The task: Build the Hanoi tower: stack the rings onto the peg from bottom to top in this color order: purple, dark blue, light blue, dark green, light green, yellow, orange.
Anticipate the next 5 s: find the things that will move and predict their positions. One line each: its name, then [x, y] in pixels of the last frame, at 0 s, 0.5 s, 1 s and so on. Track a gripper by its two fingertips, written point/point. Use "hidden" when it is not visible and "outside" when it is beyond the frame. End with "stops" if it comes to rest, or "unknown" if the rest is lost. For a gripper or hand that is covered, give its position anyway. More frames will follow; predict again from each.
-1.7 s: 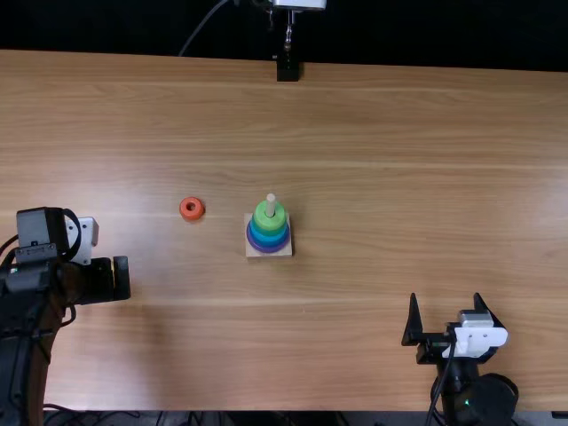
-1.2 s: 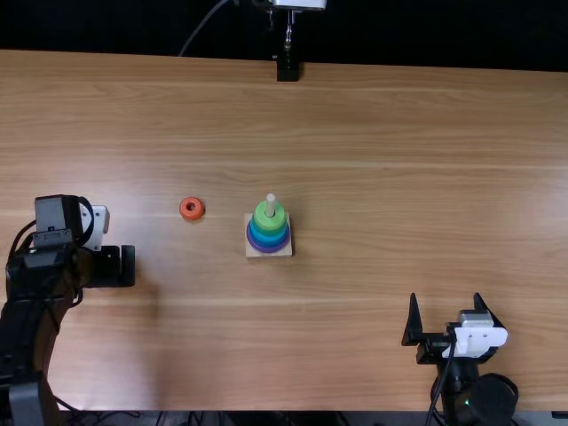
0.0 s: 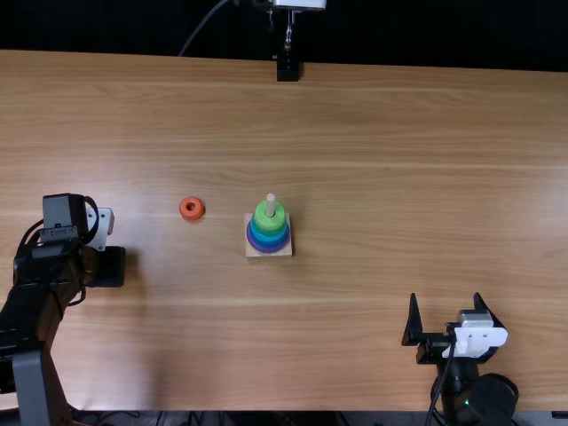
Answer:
robot's left gripper: [89, 267]/[120, 267] [88, 249]/[117, 249] [104, 230]/[135, 234] [155, 193]/[186, 202] [209, 179]/[239, 188] [241, 174]/[271, 183] [256, 182]/[286, 192] [257, 185]/[287, 194] [260, 187]/[290, 197] [253, 192]/[298, 206] [209, 133]/[264, 141]

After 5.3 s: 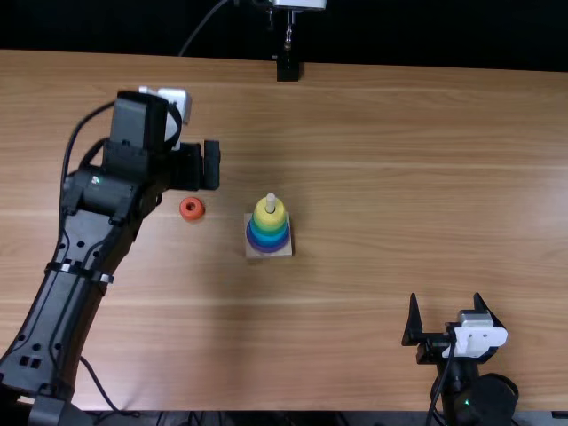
robot's left gripper: [163, 149]/[220, 153] [158, 194]/[212, 196] [154, 206]/[205, 218] [159, 202]/[208, 216] [161, 206]/[208, 221] [164, 202]/[210, 217] [170, 204]/[204, 214] [177, 190]/[199, 198] [174, 166]/[198, 175] [171, 173]/[198, 183] [201, 174]/[229, 185]

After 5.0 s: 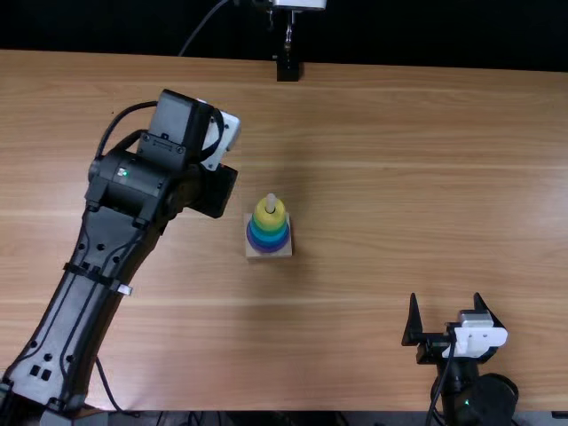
robot's left gripper: [201, 174]/[229, 185] [235, 176]/[261, 188] [250, 183]/[275, 194] [257, 187]/[282, 198] [262, 192]/[287, 203] [263, 195]/[289, 206] [248, 201]/[292, 219] [193, 140]/[250, 154] [94, 154]/[159, 156] [75, 212]/[145, 226] [88, 276]/[151, 287]

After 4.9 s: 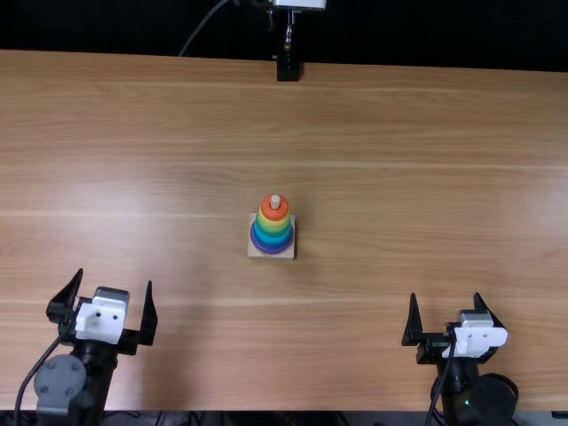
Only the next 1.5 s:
robot's left gripper: [85, 268]/[149, 280] [94, 285]/[154, 293] [92, 293]/[153, 300] [90, 295]/[150, 301]

